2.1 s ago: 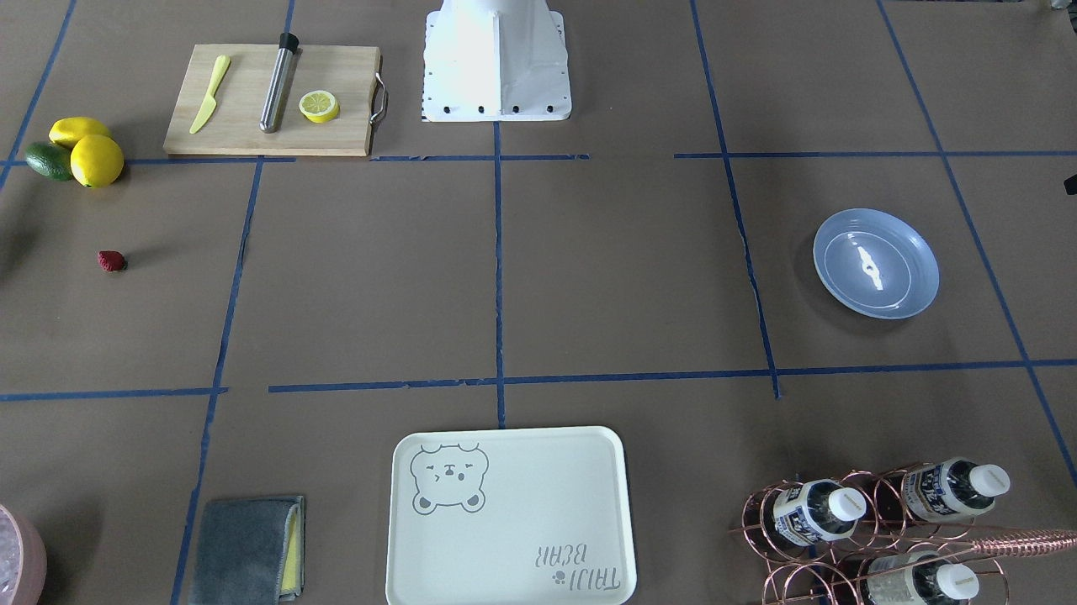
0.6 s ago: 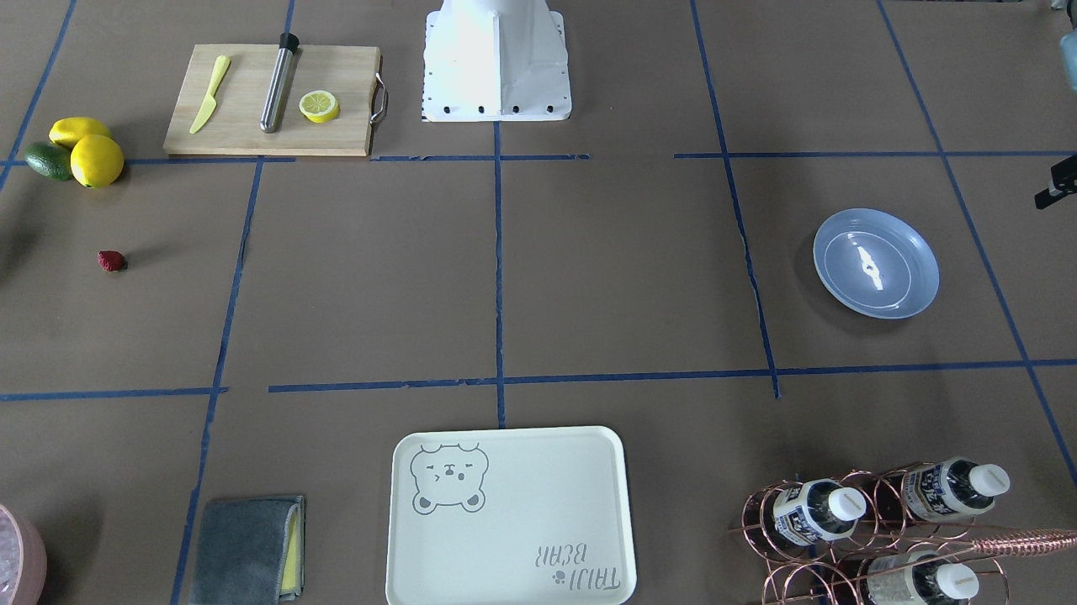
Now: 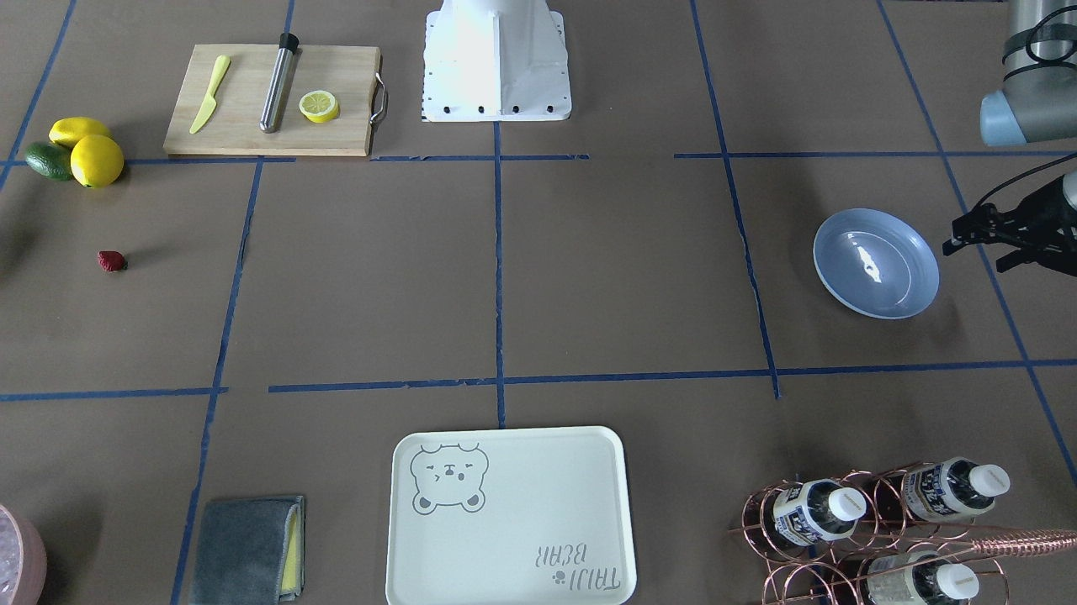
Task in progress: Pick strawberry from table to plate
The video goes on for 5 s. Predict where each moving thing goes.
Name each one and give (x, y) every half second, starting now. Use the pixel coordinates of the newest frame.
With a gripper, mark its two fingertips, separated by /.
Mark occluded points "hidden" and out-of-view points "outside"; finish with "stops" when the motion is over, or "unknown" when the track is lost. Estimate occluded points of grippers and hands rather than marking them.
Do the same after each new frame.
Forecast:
blue plate: (875, 264) (865, 263) (782, 255) (699, 247) (619, 241) (552, 243) (493, 245) stops
robot's left gripper: (995, 266)/(945, 250) (954, 271)/(915, 261) (912, 260)/(910, 259) (842, 231)/(840, 231) (650, 233)/(648, 233) (552, 231)/(550, 231) (552, 229)/(541, 230) (554, 210)/(518, 210) stops
robot's right gripper: outside outside outside outside outside outside outside outside (118, 267)/(60, 274) (142, 259)/(85, 263) (136, 262)/(101, 264)

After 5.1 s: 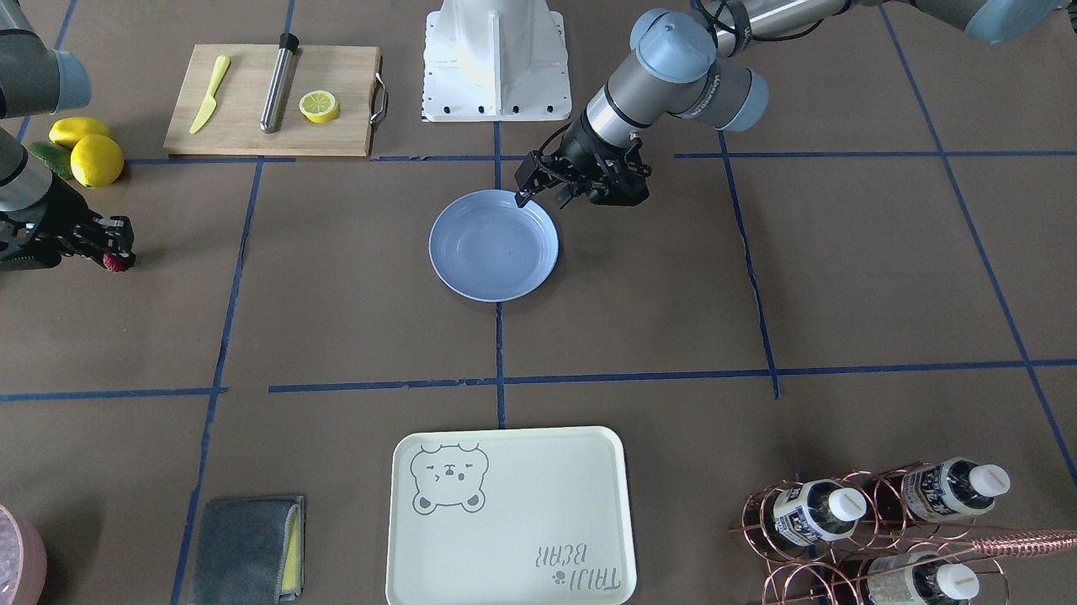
red strawberry: (111, 261) (195, 259) (313, 250) (431, 241) (492, 239) stops
robot's left gripper: (553, 205)/(516, 203) (548, 198)/(511, 195) (577, 197)/(539, 191) (647, 197)/(612, 191) (658, 200)/(621, 194) (658, 199)/(621, 194) (667, 202)/(629, 197) (751, 218)/(704, 210) (875, 226)/(820, 206) (1033, 215)/(969, 191) outside
robot's right gripper: (132, 263)/(111, 265) (240, 266)/(222, 266) (422, 227)/(406, 227) (495, 236)/(478, 235) (504, 249)/(487, 246) (507, 251)/(480, 247) (501, 240)/(451, 234) (323, 237)/(269, 233) (78, 242)/(12, 247) outside outside

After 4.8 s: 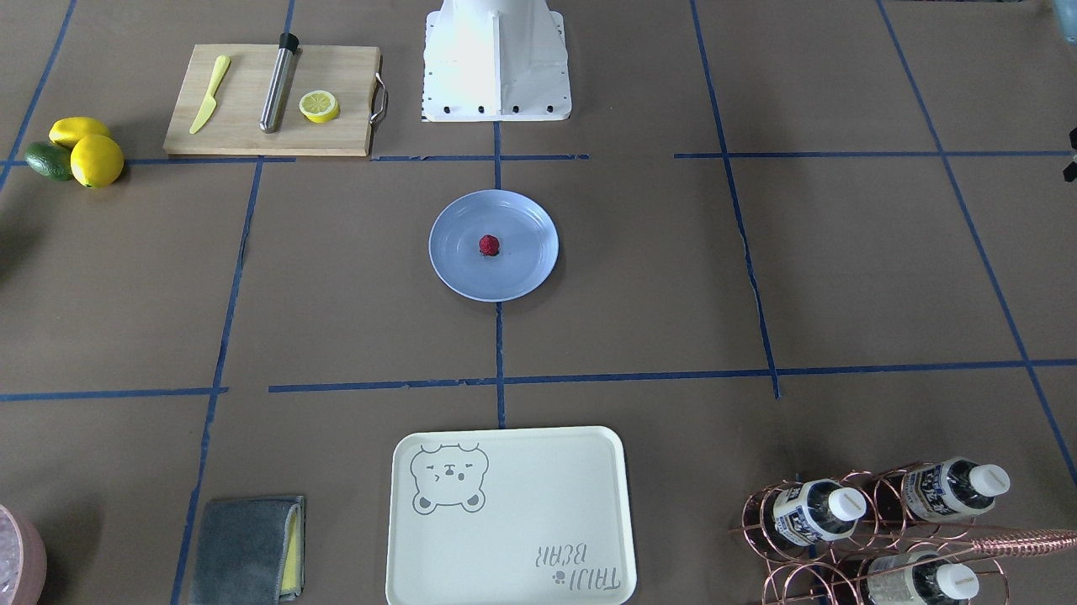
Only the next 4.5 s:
robot's left gripper: outside/(1064, 179) outside outside outside outside outside outside outside/(1075, 176) stops

